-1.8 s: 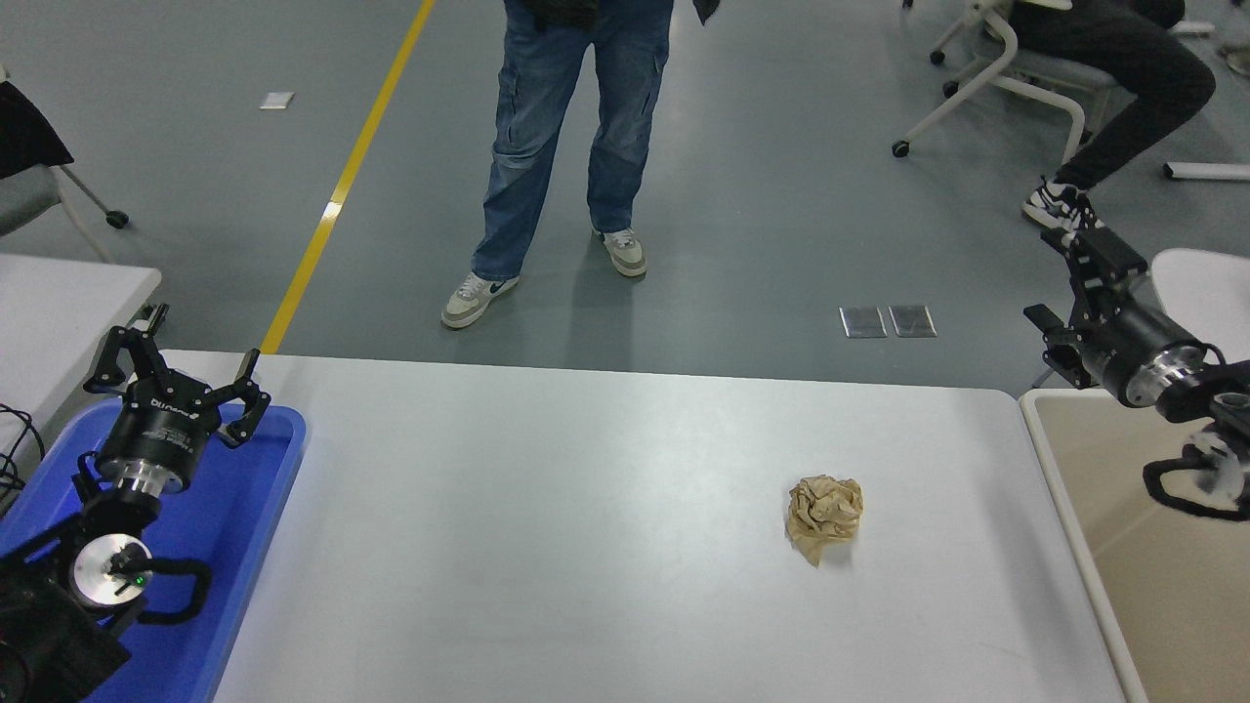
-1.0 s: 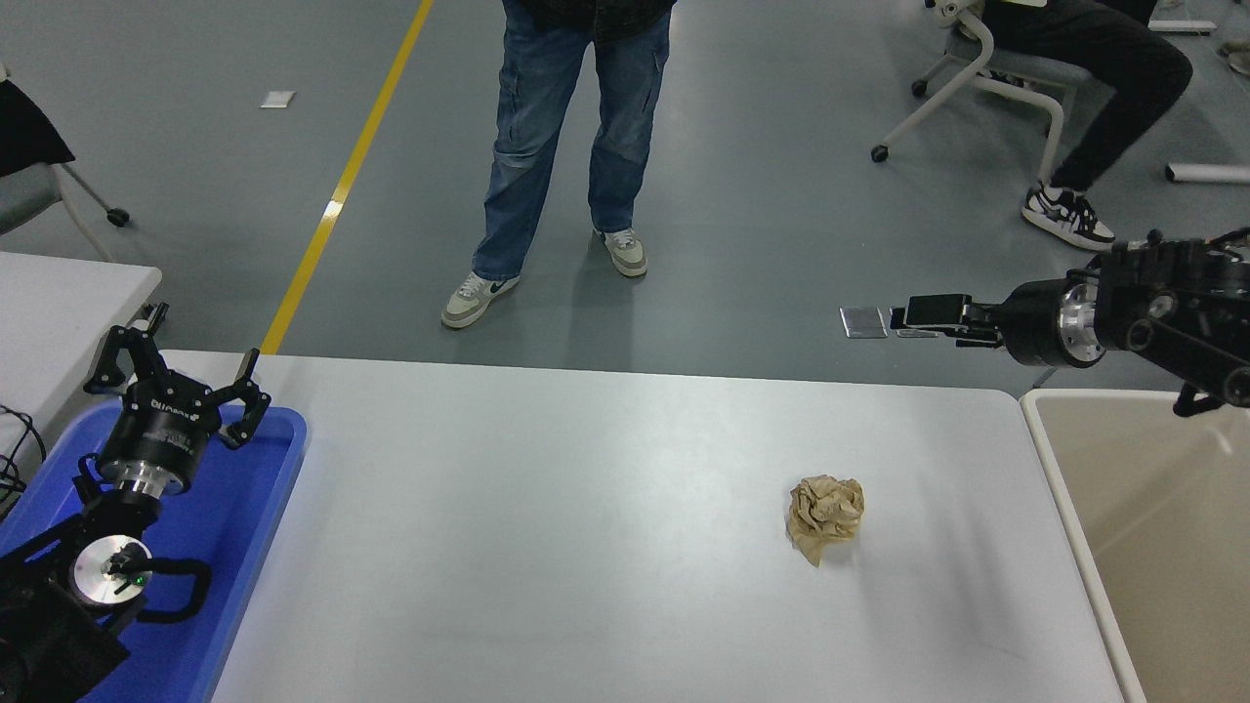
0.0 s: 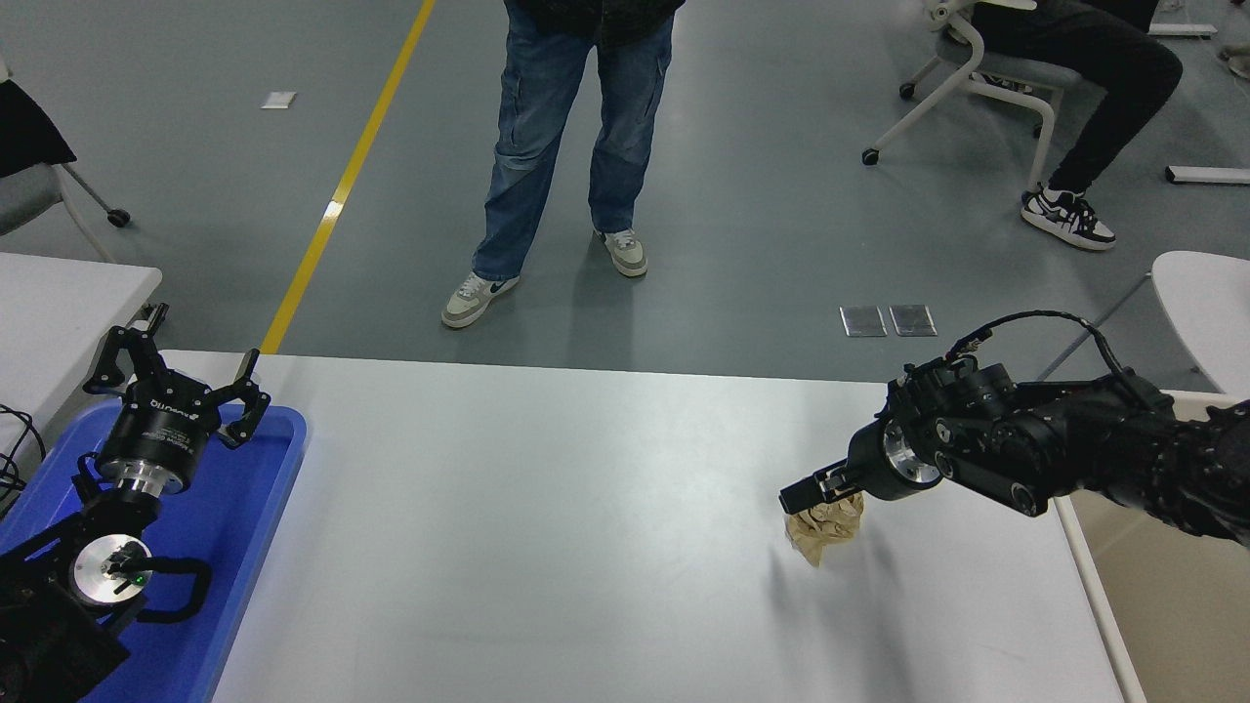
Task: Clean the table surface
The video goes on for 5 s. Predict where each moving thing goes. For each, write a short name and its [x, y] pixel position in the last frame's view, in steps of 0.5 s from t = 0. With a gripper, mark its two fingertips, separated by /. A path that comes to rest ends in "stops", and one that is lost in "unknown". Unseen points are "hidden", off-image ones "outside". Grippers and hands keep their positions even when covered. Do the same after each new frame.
crumpled brown paper ball: [824, 517] [846, 529] [847, 528] [869, 473] [898, 420] [942, 366] [1004, 291] [1115, 300] [1213, 328] [1244, 334] hidden
robot's right gripper: [780, 511]/[837, 487] [794, 521]/[847, 501] [825, 529]/[825, 529] [839, 470]/[839, 470] [872, 408]/[872, 408] [918, 350]/[918, 350] [969, 274]/[969, 274] [1114, 274]/[1114, 274] [1243, 305]/[1243, 305] outside outside

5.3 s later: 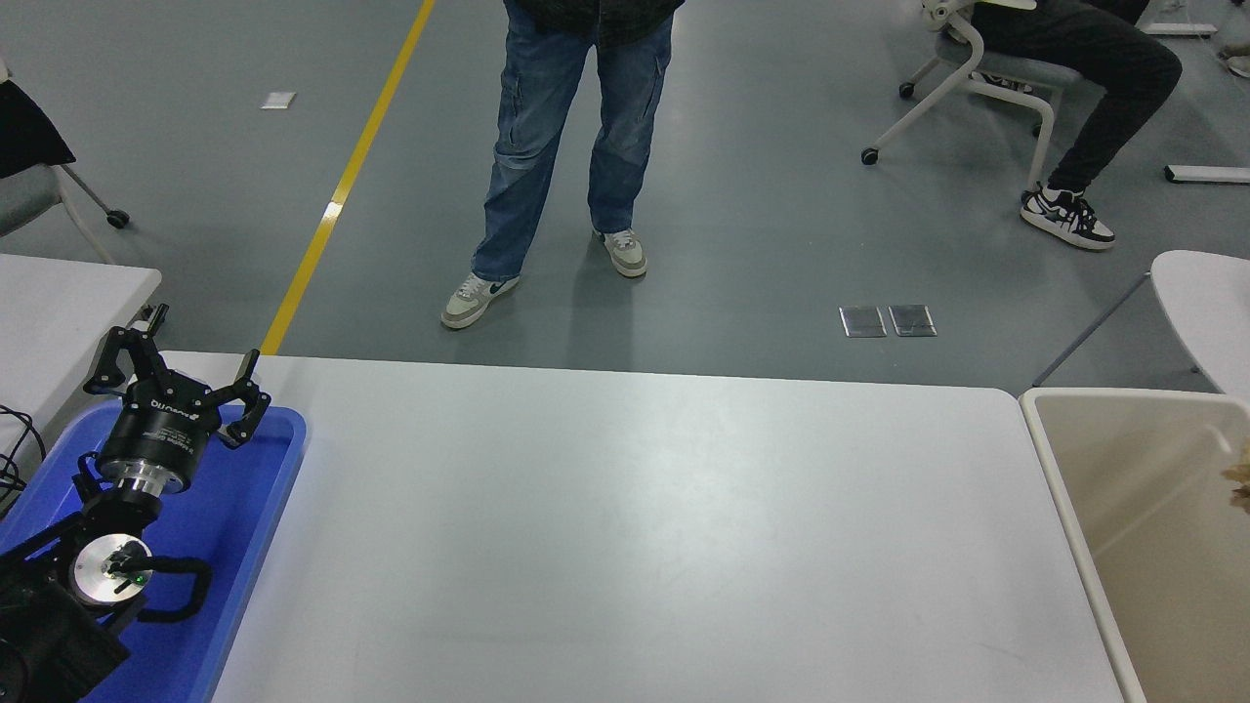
crumpled brown paper ball: [1246, 480] [1228, 510] [1219, 524] [1138, 563] hidden hidden hidden hidden hidden hidden hidden
robot's right gripper: outside outside outside outside/[1248, 568] [1241, 482]/[1232, 559] outside/[1237, 424] outside/[1198, 270] [1235, 112]/[1159, 189] [1163, 186]/[1096, 252] [1102, 267]/[1043, 324] [1086, 307]/[1029, 362]

